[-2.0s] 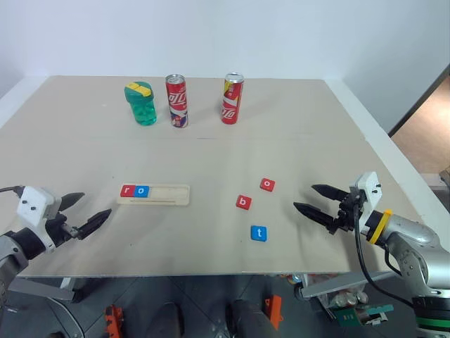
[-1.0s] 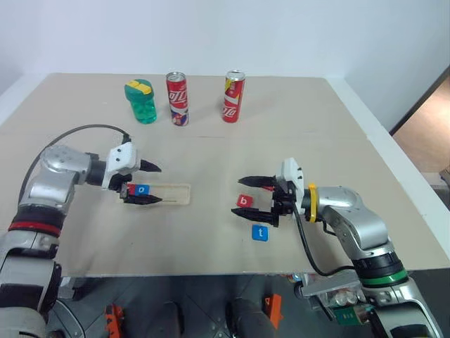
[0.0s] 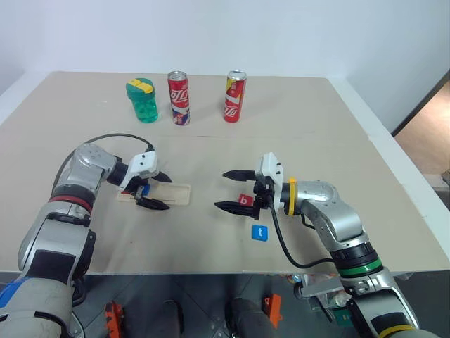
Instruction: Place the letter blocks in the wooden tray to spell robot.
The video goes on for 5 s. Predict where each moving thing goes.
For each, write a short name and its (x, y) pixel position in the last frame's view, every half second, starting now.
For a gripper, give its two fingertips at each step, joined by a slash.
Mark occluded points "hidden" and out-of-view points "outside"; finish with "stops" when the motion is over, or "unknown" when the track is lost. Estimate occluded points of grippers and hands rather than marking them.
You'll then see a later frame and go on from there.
wooden tray: (153, 194) (164, 200) (195, 209) (201, 211) (201, 211) (201, 211) (201, 211) (201, 211) (199, 211) stops
red letter r block: (127, 189) (138, 196) (168, 205) (174, 206) (174, 206) (174, 206) (174, 206) (174, 206) (173, 206) (172, 207) (169, 208)
blue letter o block: (143, 189) (153, 196) (183, 205) (188, 206) (188, 206) (188, 206) (188, 206) (188, 206) (187, 206) (186, 207) (184, 208)
red letter b block: (245, 201) (247, 201) (247, 201) (246, 201) (245, 201) (245, 201) (245, 199) (207, 205) (201, 207) (201, 207) (198, 208)
left gripper: (172, 182)/(170, 208) (181, 188)/(179, 213) (210, 194)/(212, 221) (214, 195)/(216, 223) (202, 183)/(209, 214) (195, 200)/(210, 230) (196, 202)/(213, 231) (161, 200)/(186, 220) (159, 200)/(184, 220) (168, 205)/(190, 229) (198, 221)/(209, 259)
right gripper: (222, 175)/(214, 204) (225, 175)/(216, 204) (227, 174)/(219, 202) (236, 176)/(226, 203) (249, 182)/(238, 205) (251, 190)/(243, 208) (250, 194)/(244, 205) (210, 197)/(208, 211) (204, 200)/(202, 213) (215, 192)/(211, 213) (276, 168)/(265, 188)

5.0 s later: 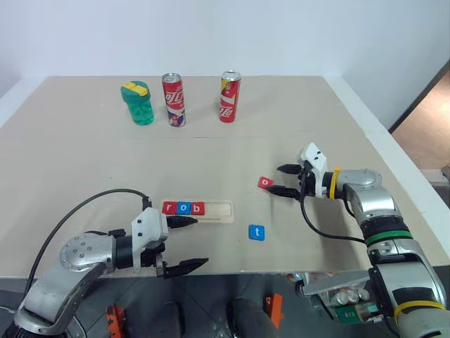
red letter o block: (265, 183) (264, 182) (257, 185) (243, 184) (214, 207) stops
blue letter t block: (257, 232) (255, 232) (254, 231) (254, 231) (256, 232) (256, 232) (257, 233) (260, 234) (249, 220) (239, 207) (231, 204)
left gripper: (198, 221)/(209, 259) (193, 215)/(207, 250) (188, 218)/(204, 249) (181, 211)/(202, 238) (174, 207)/(196, 230) (172, 210)/(195, 234) (174, 214)/(196, 238) (184, 222)/(202, 251) (186, 220)/(204, 250) stops
right gripper: (276, 168)/(265, 188) (270, 172)/(257, 190) (259, 180)/(248, 191) (246, 181)/(239, 191) (215, 201)/(213, 214) (211, 201)/(209, 216) (214, 194)/(211, 214) (237, 165)/(228, 189) (232, 175)/(226, 196) (228, 185)/(224, 202) (223, 197)/(222, 212)

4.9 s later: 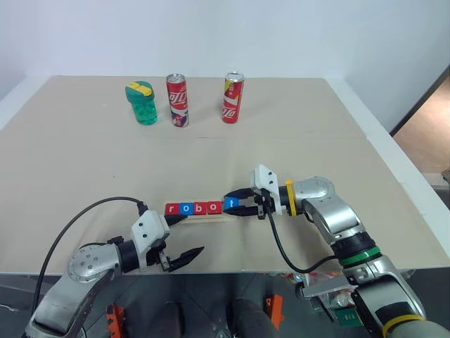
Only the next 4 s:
blue letter t block: (231, 204) (228, 207) (226, 206) (225, 206) (223, 206) (223, 206) stops
left gripper: (188, 216)/(205, 246) (186, 220)/(203, 249) (186, 221)/(204, 250) (186, 221)/(204, 252) (186, 222)/(203, 252) (186, 220)/(204, 250) (187, 219)/(205, 248) (184, 214)/(203, 243) (169, 197)/(189, 223)
right gripper: (224, 196)/(223, 211) (221, 200)/(220, 216) (217, 199)/(219, 213) (217, 197)/(217, 213) (216, 189)/(217, 207) (220, 191)/(221, 204) (224, 193)/(225, 200) (228, 191)/(229, 195) (241, 177)/(236, 182)

